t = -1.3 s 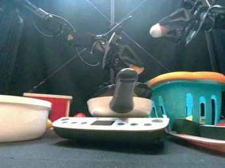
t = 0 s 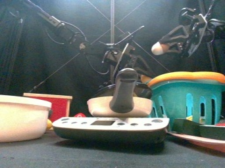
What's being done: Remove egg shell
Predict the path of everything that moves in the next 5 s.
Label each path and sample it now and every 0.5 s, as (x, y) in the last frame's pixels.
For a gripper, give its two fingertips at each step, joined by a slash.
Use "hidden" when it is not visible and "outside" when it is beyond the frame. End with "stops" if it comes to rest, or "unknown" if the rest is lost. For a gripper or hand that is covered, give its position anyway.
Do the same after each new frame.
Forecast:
white egg: (159, 48) (160, 51) (161, 54) (161, 55) (161, 55) (161, 55) (161, 55) (161, 55) (161, 55) (160, 56) (156, 57)
brown eggshell half: (164, 47) (165, 50) (166, 53) stops
left gripper: (153, 76)/(149, 82) (159, 75)/(152, 84) (155, 68)/(148, 77) (153, 52)/(147, 58) (155, 52)/(153, 58) (156, 53)/(159, 58) (158, 53)/(164, 58) (159, 54)/(163, 58) (159, 54)/(163, 58) (157, 56)/(161, 60) (152, 58)/(155, 61)
right gripper: (159, 42)/(165, 52) (160, 45)/(166, 54) (160, 47)/(167, 56) (160, 48)/(167, 58) stops

